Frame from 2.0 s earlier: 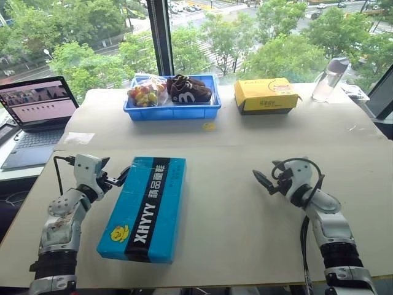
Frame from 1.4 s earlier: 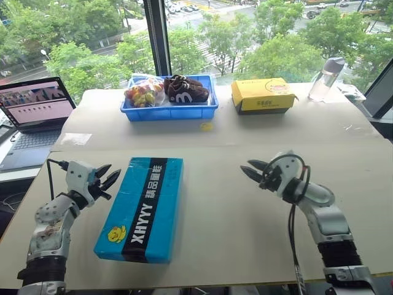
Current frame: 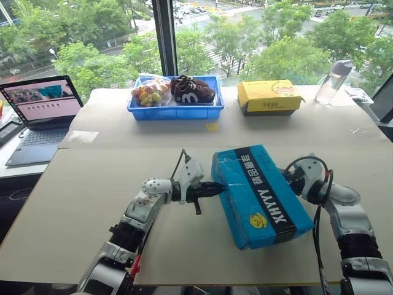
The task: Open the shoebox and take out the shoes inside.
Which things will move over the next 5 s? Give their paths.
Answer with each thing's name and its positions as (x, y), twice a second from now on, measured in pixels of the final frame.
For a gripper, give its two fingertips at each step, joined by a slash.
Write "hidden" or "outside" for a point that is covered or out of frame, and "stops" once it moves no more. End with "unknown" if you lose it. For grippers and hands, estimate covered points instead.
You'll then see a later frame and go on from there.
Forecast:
blue shoebox: (259, 197) (259, 197) (233, 192) (226, 183) (218, 188) (210, 193) (206, 197) (206, 197) (183, 197) (181, 200) (181, 200)
white shoe: hidden hidden hidden hidden hidden hidden (212, 202) (212, 202) (193, 192) (181, 168) (295, 127)
white shoe: hidden hidden hidden hidden (230, 184) (230, 184) (230, 184) (230, 184) (220, 195) (208, 195) (208, 195)
left gripper: (225, 186)/(226, 189) (180, 117)/(194, 141) (157, 84)/(169, 119) (104, 50)/(116, 94) (108, 55)/(117, 101) (122, 81)/(129, 123) (129, 98)/(135, 136) (126, 98)/(132, 136) (124, 99)/(131, 138) (123, 98)/(130, 136) (125, 101)/(132, 140)
right gripper: (273, 168)/(271, 171) (287, 183)/(287, 185) (254, 192)/(254, 194) (241, 146)/(243, 149) (219, 152)/(221, 165) (219, 163)/(224, 187) (221, 178)/(227, 205) (224, 189)/(226, 200) (215, 171)/(211, 180) (203, 148)/(201, 152) (303, 114)/(303, 118)

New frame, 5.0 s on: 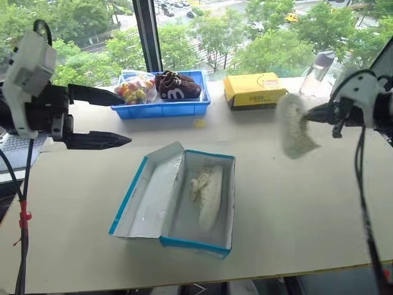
blue shoebox: (181, 200) (174, 200) (174, 200) (176, 200) (176, 201) (175, 202) (174, 203) (185, 199) (191, 197) stops
white shoe: (295, 127) (308, 144) (291, 152) stops
white shoe: (208, 195) (202, 195) (202, 195) (204, 195) (206, 199) (207, 204) (209, 208) (225, 146) (260, 111) (265, 146) (255, 145)
left gripper: (125, 101)/(132, 140) (131, 105)/(137, 143) (134, 107)/(139, 144) (136, 106)/(141, 143) (133, 111)/(138, 147) (129, 117)/(133, 154) (125, 123)/(130, 160) (131, 122)/(134, 158) (134, 122)/(136, 157) (131, 125)/(134, 159) (130, 129)/(134, 163)
right gripper: (303, 114)/(303, 118) (320, 141)/(321, 145) (296, 81)/(281, 106) (198, 139)/(200, 170) (190, 157)/(192, 179) (190, 178)/(192, 190) (189, 193)/(190, 198) (217, 119)/(217, 125) (253, 87)/(253, 92) (254, 138)/(254, 143) (237, 140)/(237, 145)

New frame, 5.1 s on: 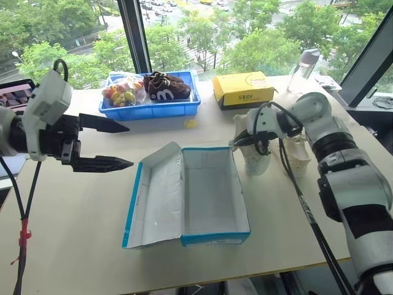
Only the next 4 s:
white shoe: (252, 144) (258, 144) (261, 143) (263, 143) (258, 143) (252, 144) (253, 144) stops
left gripper: (130, 130)/(134, 163) (132, 129)/(135, 162) (135, 127)/(138, 160) (138, 125)/(141, 158) (136, 125)/(139, 158) (133, 125)/(137, 159) (129, 126)/(135, 156) (124, 127)/(132, 153) (117, 128)/(131, 147)
right gripper: (233, 141)/(234, 145) (248, 141)/(249, 148) (261, 141)/(262, 152) (275, 141)/(274, 156) (270, 135)/(271, 148) (263, 134)/(268, 143) (272, 137)/(274, 150) (291, 143)/(284, 162) (306, 151)/(292, 170)

